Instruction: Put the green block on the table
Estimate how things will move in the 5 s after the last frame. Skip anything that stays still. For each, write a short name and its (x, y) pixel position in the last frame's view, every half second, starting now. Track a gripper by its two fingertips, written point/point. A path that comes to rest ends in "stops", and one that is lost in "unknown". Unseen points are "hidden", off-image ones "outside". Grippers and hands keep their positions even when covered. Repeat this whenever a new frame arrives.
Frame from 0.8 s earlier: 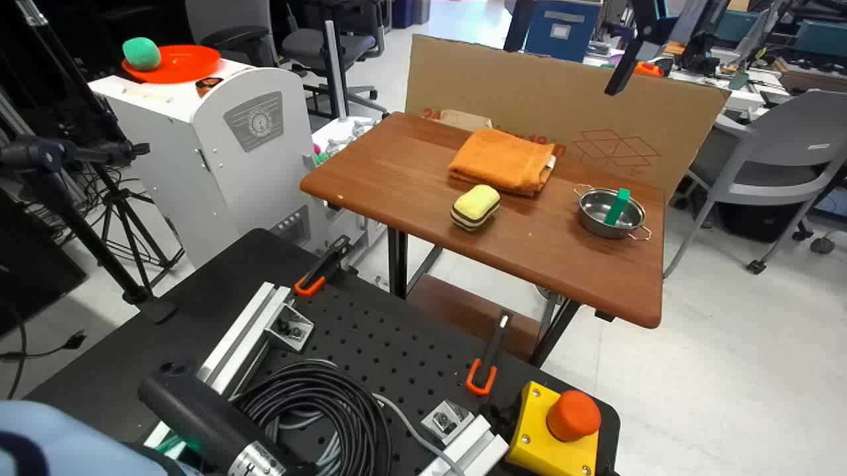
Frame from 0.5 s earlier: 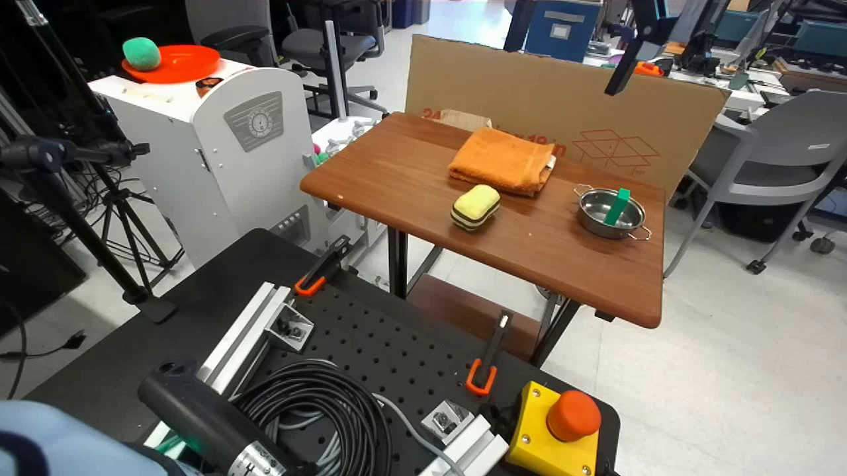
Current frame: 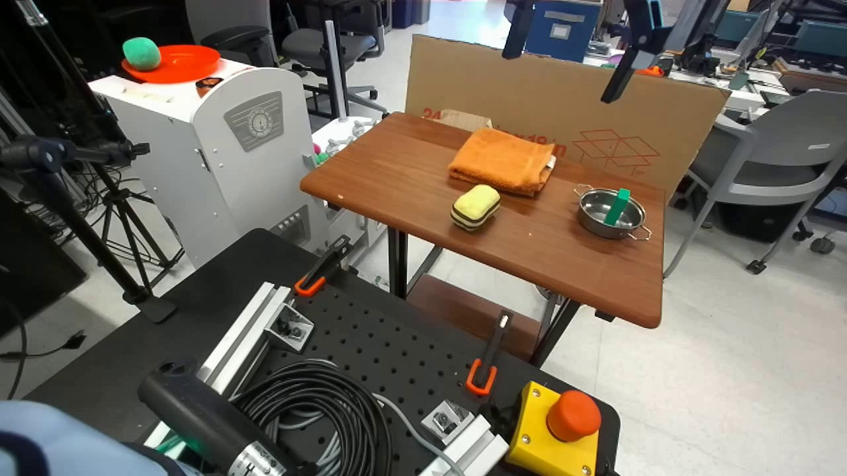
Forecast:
green block: (617, 209) (617, 209) (617, 209) (617, 209) (618, 208) (622, 201) (630, 190) (608, 193) (581, 208) (552, 242) (548, 243)
gripper: (606, 100)/(515, 62) (618, 147)/(543, 115) (662, 163)/(592, 139) (678, 192)/(611, 172) (655, 222)/(597, 205) (629, 214)/(607, 208) (635, 195)/(623, 192) (625, 177)/(612, 175) (586, 213)/(573, 209) (555, 250)/(543, 246) (554, 249)/(538, 245)

